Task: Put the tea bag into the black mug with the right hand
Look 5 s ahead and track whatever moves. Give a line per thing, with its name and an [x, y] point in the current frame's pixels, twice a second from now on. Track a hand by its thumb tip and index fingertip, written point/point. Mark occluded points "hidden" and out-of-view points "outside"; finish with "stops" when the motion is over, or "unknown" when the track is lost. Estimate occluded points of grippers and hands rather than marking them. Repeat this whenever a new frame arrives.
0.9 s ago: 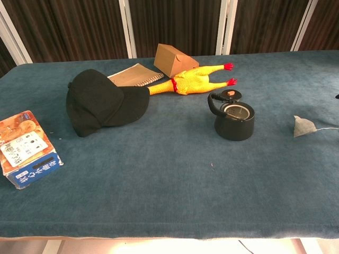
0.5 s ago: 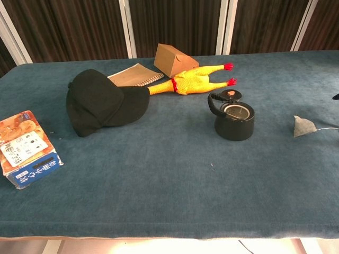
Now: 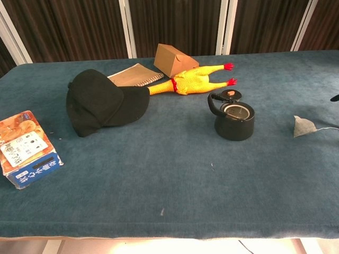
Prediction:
white pyramid tea bag: [304, 126] [304, 126] [304, 126] [304, 126] [301, 126] [289, 118] [273, 102] [250, 103] [241, 109] [240, 112] [240, 112]
right robot hand: outside [338, 132]/[338, 126] [338, 131]/[338, 126] [338, 128]/[338, 123] [337, 98]/[337, 92] [325, 56]/[322, 48] [298, 33]/[295, 25] [266, 34]/[263, 26] [251, 51]/[248, 44] [263, 84]/[260, 76] [291, 119]/[272, 103]

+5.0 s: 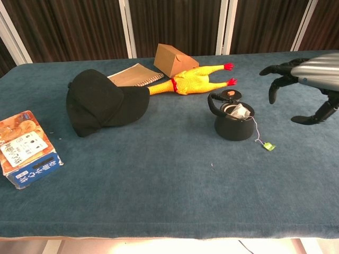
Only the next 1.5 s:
right robot hand: [291, 119]/[272, 103] [278, 105]/[262, 101] [257, 106]/[243, 106] [248, 116]/[236, 113]

